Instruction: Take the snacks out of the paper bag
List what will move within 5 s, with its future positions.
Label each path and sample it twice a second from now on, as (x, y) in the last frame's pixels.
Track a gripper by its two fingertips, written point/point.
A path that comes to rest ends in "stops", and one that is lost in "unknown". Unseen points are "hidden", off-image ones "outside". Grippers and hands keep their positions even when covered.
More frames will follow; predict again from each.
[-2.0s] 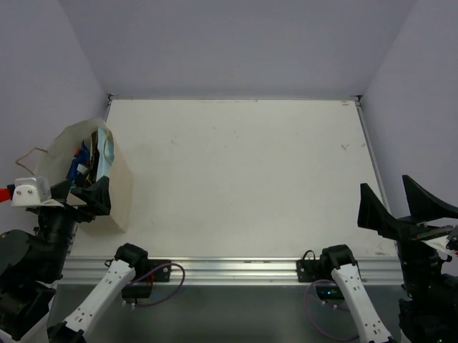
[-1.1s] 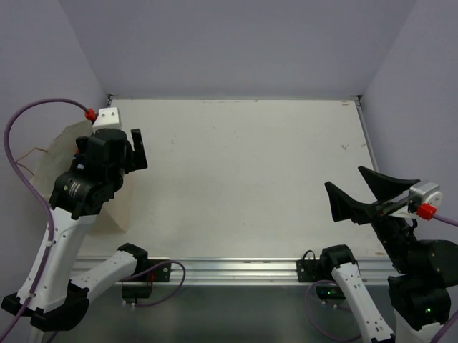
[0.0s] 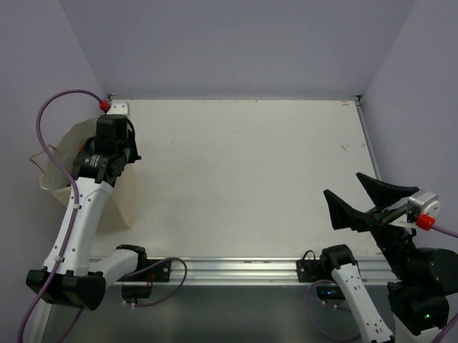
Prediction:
paper bag: (93, 174) (144, 157) (190, 152) (190, 150) (190, 150) (190, 150) (190, 150) (189, 149) (193, 151) (207, 165) (213, 168)
teal snack packet: hidden hidden hidden (177, 159) (177, 159) (177, 159) (177, 159) (177, 157) (181, 161) (191, 178) (196, 184)
blue and red Burts crisp packet: (85, 161) hidden hidden (191, 137) (191, 137) (191, 137) (191, 137) (191, 136) (195, 138) (207, 150) (213, 154)
navy and white snack packet: hidden hidden hidden (170, 153) (170, 153) (170, 153) (170, 153) (169, 152) (172, 154) (181, 171) (186, 177)
dark brown crisp packet: hidden hidden hidden (202, 143) (202, 143) (202, 143) (202, 143) (202, 142) (206, 144) (219, 161) (223, 167)
light blue and tan snack packet: hidden (166, 144) (210, 145) (211, 144) (211, 144) (211, 144) (211, 144) (211, 143) (215, 147) (227, 171) (231, 179)
robot's left gripper: (129, 151)/(129, 151) (188, 141)/(188, 141) (208, 143)/(233, 154) (186, 116)/(216, 128) (123, 115)/(153, 117) (145, 109)/(166, 117) (155, 115)/(169, 122) (162, 119)/(168, 123) (171, 122)/(171, 122) (191, 135)/(191, 136) (199, 145)/(200, 145)
robot's right gripper: (327, 187)/(358, 171) (330, 188)/(361, 172) (330, 189)/(362, 173) (330, 189)/(362, 173) (326, 187)/(357, 172) (316, 194)/(344, 174) (313, 197)/(340, 175) (312, 198)/(338, 175) (308, 195)/(334, 172) (293, 181)/(314, 157) (252, 172)/(268, 147)

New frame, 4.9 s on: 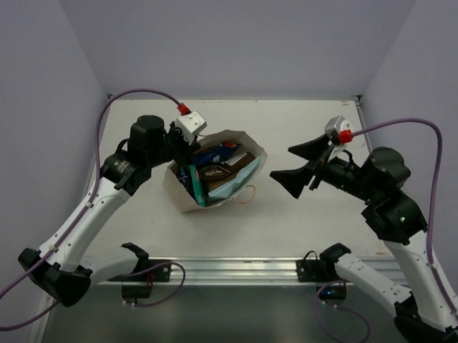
paper bag: (213, 170) (211, 163) (210, 162) (210, 178) (210, 180) (210, 182) (211, 184) (212, 185) (212, 184) (212, 181) (209, 175)
teal snack packet: (196, 186) (195, 178) (194, 176) (193, 188) (193, 190) (194, 191) (194, 192) (195, 193) (196, 193) (200, 192) (239, 169)
blue and red Burts crisp packet: (214, 155) (209, 150) (206, 149) (209, 160) (209, 162) (210, 164) (210, 166) (210, 166) (210, 166) (212, 164) (212, 160)
dark brown crisp packet: (225, 169) (220, 164) (217, 164) (217, 178) (218, 181) (218, 183) (218, 184) (218, 184) (220, 184) (222, 181) (220, 174)
light blue and tan snack packet: (233, 180) (228, 177) (225, 178) (223, 191) (224, 193) (224, 196) (225, 197) (225, 198) (226, 198) (228, 196) (228, 187)
robot's left gripper: (200, 145)/(200, 146) (194, 131)/(195, 131) (196, 125)/(196, 125) (195, 145)/(195, 146) (199, 149)/(200, 149) (200, 152)/(200, 152) (200, 152)/(201, 153) (200, 153)/(201, 154) (199, 152)/(199, 152) (199, 151)/(199, 151) (196, 149)/(197, 149)
robot's right gripper: (270, 171)/(287, 148) (223, 166)/(239, 142) (216, 157)/(229, 134) (221, 179)/(229, 159) (209, 187)/(216, 166) (204, 191)/(211, 171) (197, 186)/(209, 170) (189, 183)/(204, 173) (186, 180)/(199, 173) (201, 177)/(202, 177) (225, 169)/(225, 168)

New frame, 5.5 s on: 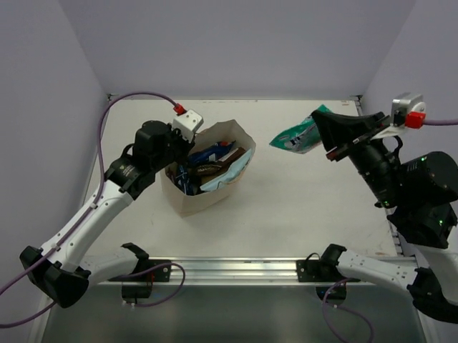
paper bag: (206, 169) (202, 161) (204, 163) (206, 168) (208, 174) (210, 178) stops
teal snack packet: (301, 133) (262, 118) (262, 154) (267, 179) stops
blue and red Burts crisp packet: (211, 155) (205, 152) (208, 152) (211, 154) (212, 158) (212, 162) (214, 163) (215, 163) (259, 146) (305, 151) (301, 164)
dark brown crisp packet: (217, 166) (212, 163) (214, 164) (216, 168) (218, 176) (220, 180) (221, 181) (222, 181) (222, 179) stops
light blue and tan snack packet: (225, 174) (219, 174) (220, 175) (223, 182) (225, 191) (228, 196) (229, 199) (229, 200) (230, 198) stops
robot's left gripper: (194, 143)/(194, 143) (180, 123)/(181, 123) (195, 142)/(195, 142) (197, 147)/(197, 147) (195, 145)/(195, 146) (199, 145)/(199, 145) (202, 145)/(202, 146) (201, 143)/(201, 143) (199, 141)/(200, 142) stops
robot's right gripper: (312, 108)/(313, 108) (274, 94)/(274, 94) (271, 166)/(276, 167) (264, 154)/(279, 143) (218, 178)/(222, 158) (211, 171)/(214, 153) (209, 175)/(210, 161) (213, 170)/(213, 170) (258, 160)/(259, 159) (303, 138)/(303, 137) (280, 153)/(296, 147)

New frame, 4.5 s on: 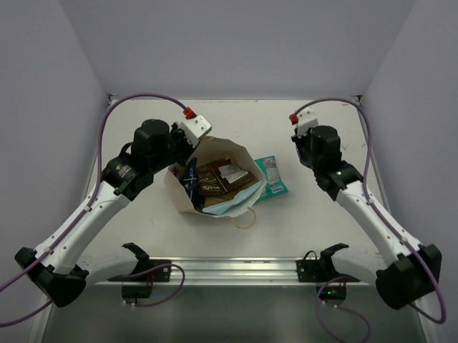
paper bag: (213, 178) (213, 178) (213, 177) (212, 177) (211, 178) (210, 177) (208, 177) (205, 173) stops
blue and red Burts crisp packet: (306, 150) (301, 163) (298, 172) stops
navy and white snack packet: (191, 183) (191, 182) (190, 182) (190, 183) (190, 183) (190, 182) (206, 173) (259, 152) (288, 128) (266, 125) (266, 136)
dark brown crisp packet: (223, 177) (223, 177) (222, 176) (222, 176) (222, 176) (221, 175) (221, 174) (219, 169) (217, 166) (218, 167) (219, 168)
purple snack packet: (180, 179) (180, 179) (180, 179) (180, 179) (180, 179) (180, 179) (184, 181) (188, 182) stops
light blue and tan snack packet: (230, 197) (230, 196) (230, 195) (230, 196) (230, 196) (229, 195) (228, 192) (225, 183) (223, 177) (223, 178) (225, 180)
robot's left gripper: (197, 142)/(198, 142) (197, 143)/(197, 143) (196, 143)/(196, 143) (195, 143)/(195, 143) (195, 145)/(195, 145) (195, 146)/(195, 147) (192, 147)/(193, 148) (191, 144)/(191, 144) (185, 140)/(186, 141) (185, 140)/(186, 140) (190, 142)/(190, 143)
robot's right gripper: (303, 138)/(303, 138) (280, 153)/(296, 147) (243, 153)/(259, 139) (192, 180)/(207, 169) (184, 177)/(199, 170) (189, 171)/(190, 171) (215, 154)/(215, 154) (280, 127)/(280, 127) (300, 94)/(300, 94) (253, 110)/(253, 110) (274, 124)/(285, 126)

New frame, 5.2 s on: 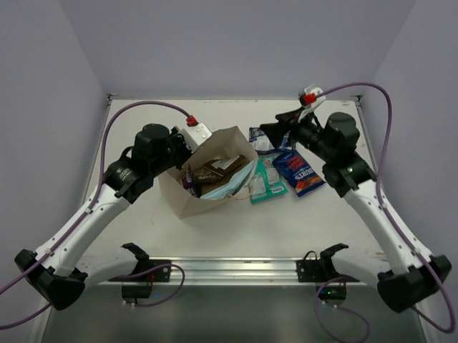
paper bag: (206, 173) (208, 177) (205, 182) (203, 183) (203, 182) (204, 182) (205, 183) (205, 181) (205, 177) (206, 167) (205, 162)
dark brown crisp packet: (220, 169) (217, 176) (208, 172) (206, 173) (206, 172) (207, 172) (208, 171) (209, 170) (221, 169) (255, 171) (300, 135)
purple snack packet: (190, 183) (192, 188) (186, 187) (182, 184) (181, 183) (182, 182) (182, 182) (181, 182) (183, 179) (184, 172) (183, 170)
light blue and tan snack packet: (226, 182) (224, 197) (209, 203) (205, 199) (205, 198) (206, 199) (206, 199) (206, 198) (208, 195) (210, 183) (213, 174)
robot's left gripper: (192, 144)/(192, 144) (194, 140)/(194, 141) (199, 128)/(199, 129) (189, 143)/(189, 144) (191, 148)/(191, 148) (193, 146)/(193, 147) (194, 147)/(194, 148) (191, 147)/(191, 147) (195, 143)/(195, 143) (191, 136)/(191, 136) (187, 136)/(188, 136)
robot's right gripper: (262, 126)/(276, 116) (216, 193)/(222, 175) (189, 201)/(196, 183) (191, 196)/(200, 179) (188, 190)/(201, 175) (195, 198)/(205, 181) (195, 189)/(202, 175) (200, 176)/(200, 175) (218, 164)/(218, 164) (260, 139)/(261, 138) (323, 94)/(323, 93)

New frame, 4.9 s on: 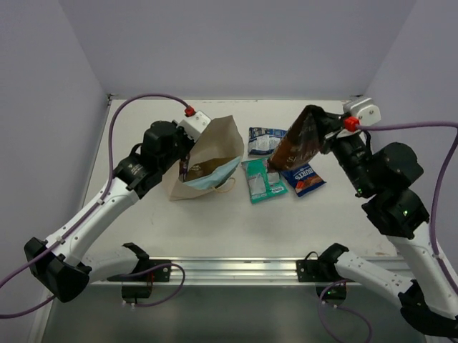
paper bag: (205, 161) (206, 165) (206, 167) (207, 172) (205, 173) (205, 175) (205, 177) (205, 178) (207, 176) (204, 172) (198, 163)
dark brown crisp packet: (297, 141) (308, 119) (316, 119) (321, 149) stops
purple snack packet: (183, 169) (184, 173) (185, 176) (184, 179) (185, 179) (185, 180) (185, 181) (186, 183) (192, 182) (208, 178) (258, 155)
light blue and tan snack packet: (212, 173) (215, 179) (217, 183) (219, 186) (218, 185) (218, 188) (219, 192) (218, 197) (223, 193) (223, 184) (219, 166)
robot's left gripper: (188, 136)/(189, 136) (184, 135)/(184, 135) (186, 136)/(186, 137) (185, 139)/(185, 139) (190, 146)/(190, 147) (194, 148)/(194, 148) (193, 147)/(193, 147) (195, 148)/(196, 148) (194, 147)/(194, 148) (189, 144)/(189, 144) (182, 140)/(182, 140)
robot's right gripper: (312, 108)/(313, 108) (321, 90)/(322, 89) (319, 115)/(320, 114) (305, 154)/(319, 156) (241, 171)/(254, 152) (197, 178)/(212, 168) (186, 172)/(201, 169) (182, 174)/(194, 172) (192, 173)/(192, 173) (206, 159)/(206, 159) (254, 140)/(254, 140)

